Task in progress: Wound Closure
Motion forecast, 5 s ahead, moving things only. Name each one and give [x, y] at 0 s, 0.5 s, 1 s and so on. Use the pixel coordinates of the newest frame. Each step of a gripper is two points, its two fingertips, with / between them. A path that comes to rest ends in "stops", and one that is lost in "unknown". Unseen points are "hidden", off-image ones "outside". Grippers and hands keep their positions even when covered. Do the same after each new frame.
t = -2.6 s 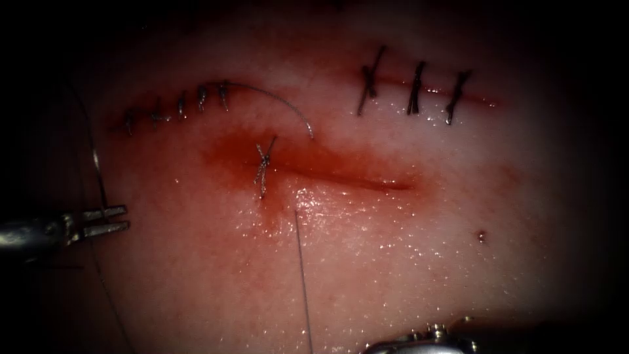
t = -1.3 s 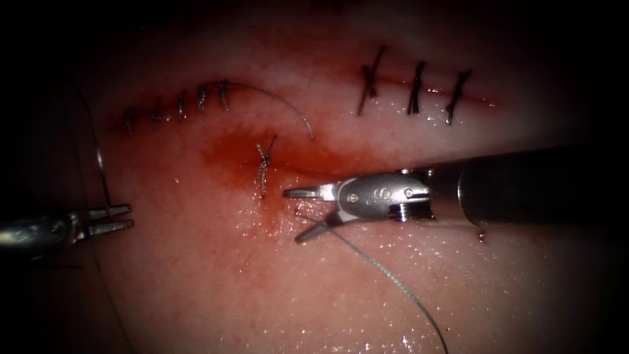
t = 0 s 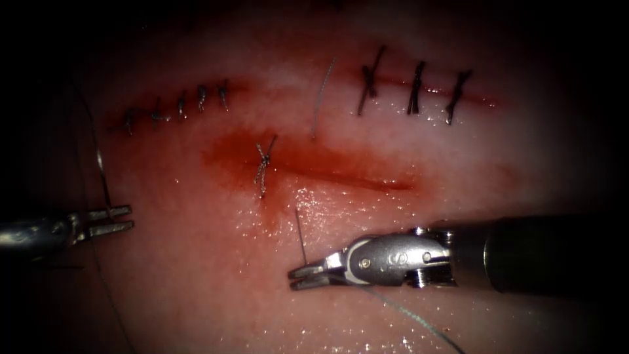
curved suture needle: [102, 176] [102, 176] [102, 176] [102, 174] [105, 177] [133, 184] stops
grey suture thread: [320, 250] [374, 223] [374, 223] [373, 221] [371, 213] [368, 208] [368, 206] [368, 206] [368, 206] [352, 211] [262, 219]
left gripper: [131, 208]/[134, 224] [131, 208]/[134, 224] [131, 208]/[134, 224] [132, 204]/[135, 219] [126, 198]/[138, 215] [112, 193]/[154, 237] [224, 186]/[256, 272] [406, 218]/[408, 281] [506, 222]/[494, 274] [490, 241]/[483, 268] [347, 275]/[346, 287]
right gripper: [289, 274]/[291, 286] [383, 179]/[381, 227] [348, 101]/[329, 124] [313, 95]/[297, 110] [296, 94]/[292, 108] [326, 66]/[314, 105] [431, 80]/[422, 124] [440, 88]/[431, 131] [442, 91]/[433, 134] [441, 90]/[431, 134] [369, 122]/[368, 174]

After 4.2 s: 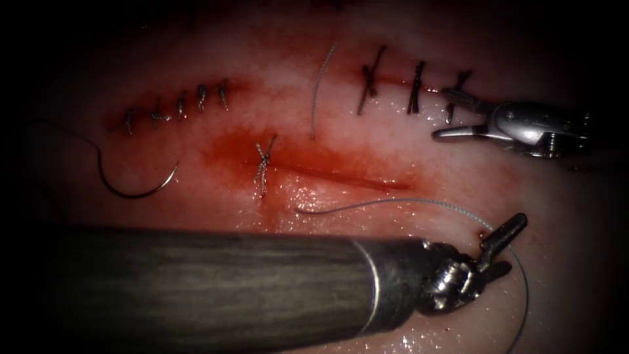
grey suture thread: [368, 206] [342, 215] [209, 221] [207, 221] [205, 221] [218, 212] [226, 206] [228, 206] [216, 208] [194, 208] [181, 198]
left gripper: [524, 216]/[510, 266] [467, 258]/[465, 268] [266, 287]/[267, 299] [263, 289]/[264, 301] [260, 292]/[260, 303] [254, 249]/[260, 297] [278, 245]/[281, 300] [309, 264]/[306, 309] [283, 275]/[281, 300] [194, 268]/[195, 276] [143, 234]/[145, 244]
right gripper: [441, 90]/[431, 135] [440, 90]/[431, 134] [321, 144]/[325, 202] [267, 174]/[270, 211] [213, 205]/[215, 219] [230, 158]/[232, 167] [246, 125]/[248, 134] [247, 123]/[249, 132] [251, 129]/[253, 139] [259, 148]/[261, 159] [251, 147]/[261, 191]

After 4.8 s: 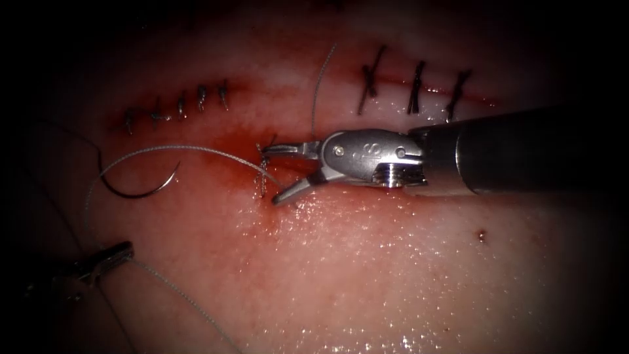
grey suture thread: [175, 198] [189, 198] [204, 199] [230, 199] [247, 208] [243, 212] [235, 209] [224, 206] [221, 205] [232, 210] [250, 212]
left gripper: [131, 245]/[133, 255] [161, 219]/[163, 228] [191, 193]/[193, 202] [249, 196]/[250, 205] [282, 225]/[281, 234] [256, 237]/[255, 245] [234, 204]/[233, 213] [212, 159]/[211, 170] [201, 137]/[200, 148] [212, 159]/[211, 169] [244, 183]/[243, 193]
right gripper: [261, 150]/[273, 202] [236, 143]/[242, 175] [210, 135]/[211, 149] [198, 133]/[198, 142] [181, 128]/[182, 142] [204, 107]/[206, 149] [213, 140]/[224, 185] [218, 187]/[242, 228] [221, 207]/[254, 245] [225, 171]/[256, 212] [231, 133]/[248, 176]

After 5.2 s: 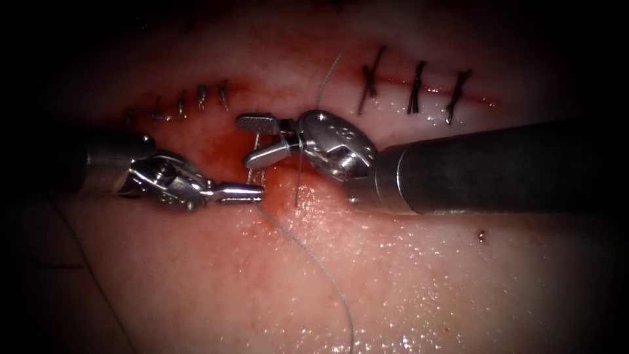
grey suture thread: [258, 209] [267, 209] [274, 202] [274, 197] [272, 192] [266, 193] [254, 203] [247, 204] [244, 201] [240, 197] [239, 197]
left gripper: [263, 190]/[262, 200] [274, 195]/[274, 204] [289, 168]/[288, 177] [308, 148]/[307, 157] [324, 130]/[323, 139] [321, 118]/[320, 128] [280, 103]/[280, 112] outside outside outside outside
right gripper: [237, 121]/[245, 163] [269, 106]/[258, 142] [299, 99]/[281, 129] [316, 96]/[297, 119] [327, 92]/[308, 109] [316, 90]/[297, 104] [293, 116]/[284, 125] [287, 145]/[282, 152] [293, 176]/[288, 184] [299, 207]/[294, 215] [294, 218]/[289, 226]

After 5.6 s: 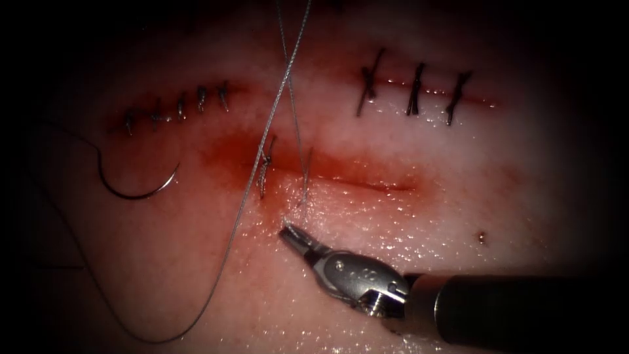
grey suture thread: [239, 197] [240, 203] [241, 210] [243, 216] [218, 234] [228, 243] [243, 246] [244, 246] [247, 245] [252, 245] [252, 246]
left gripper: outside outside outside [258, 7]/[261, 17] [233, 160]/[233, 173] [249, 231]/[248, 244] [262, 258]/[261, 269] [241, 235]/[242, 245] [239, 208]/[240, 218] [249, 190]/[250, 200] [248, 195]/[249, 205]
right gripper: [285, 225]/[280, 233] [287, 240]/[276, 259] [290, 255]/[271, 286] [292, 269]/[266, 312] [312, 248]/[301, 273] [281, 210]/[278, 224] [231, 172]/[231, 180] [221, 173]/[224, 182] [239, 205]/[244, 214] [261, 243]/[271, 251] [261, 244]/[285, 259]

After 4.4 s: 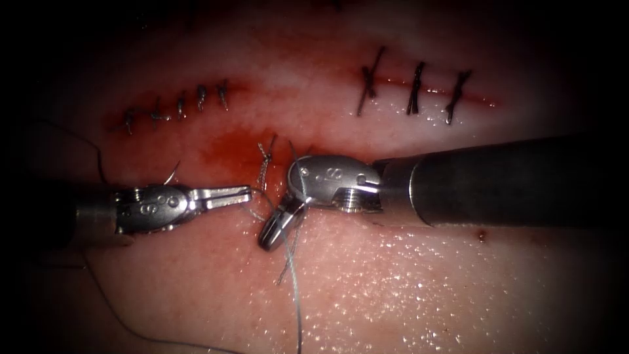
grey suture thread: [252, 245] [252, 246] [252, 247] [246, 254] [222, 270] [209, 278] [218, 274] [226, 270] [231, 268] [235, 267] [239, 265]
left gripper: [250, 189]/[251, 199] [248, 194]/[249, 204] [246, 199]/[247, 208] [244, 227]/[244, 237] [237, 290]/[237, 300] outside outside outside outside outside [278, 300]/[278, 314]
right gripper: [260, 243]/[268, 250] [261, 244]/[282, 257] [262, 245]/[296, 265] [274, 249]/[294, 263] [287, 230]/[294, 238] [296, 185]/[303, 189] [306, 143]/[313, 150] [303, 130]/[307, 139] [314, 112]/[315, 132] [328, 90]/[329, 125] [340, 73]/[339, 120]

